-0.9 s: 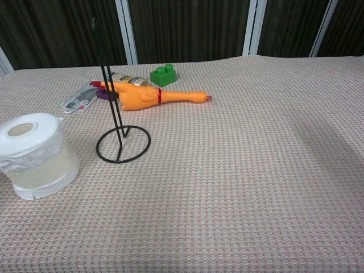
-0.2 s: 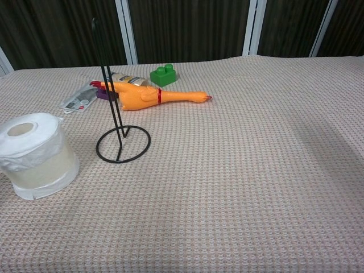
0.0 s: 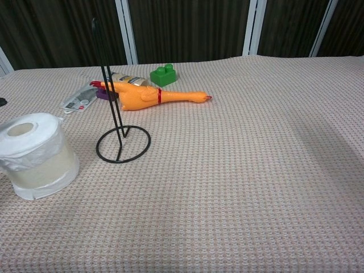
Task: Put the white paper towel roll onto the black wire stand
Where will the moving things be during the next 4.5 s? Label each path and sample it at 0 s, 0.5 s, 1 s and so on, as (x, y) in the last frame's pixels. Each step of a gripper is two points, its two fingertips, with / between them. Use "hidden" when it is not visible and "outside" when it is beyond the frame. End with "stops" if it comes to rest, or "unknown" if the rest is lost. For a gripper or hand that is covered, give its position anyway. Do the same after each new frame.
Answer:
white paper towel roll: (36, 156) (38, 156) (39, 152) (35, 146) (10, 24) (52, 0) (81, 3) (89, 21) (97, 68) (112, 125)
black gripper: (6, 102)/(0, 160) (29, 109)/(17, 163) (39, 107)/(34, 156) (36, 107)/(31, 139) outside outside outside (80, 0)/(72, 0) (67, 7)/(67, 11) (17, 37)/(29, 55)

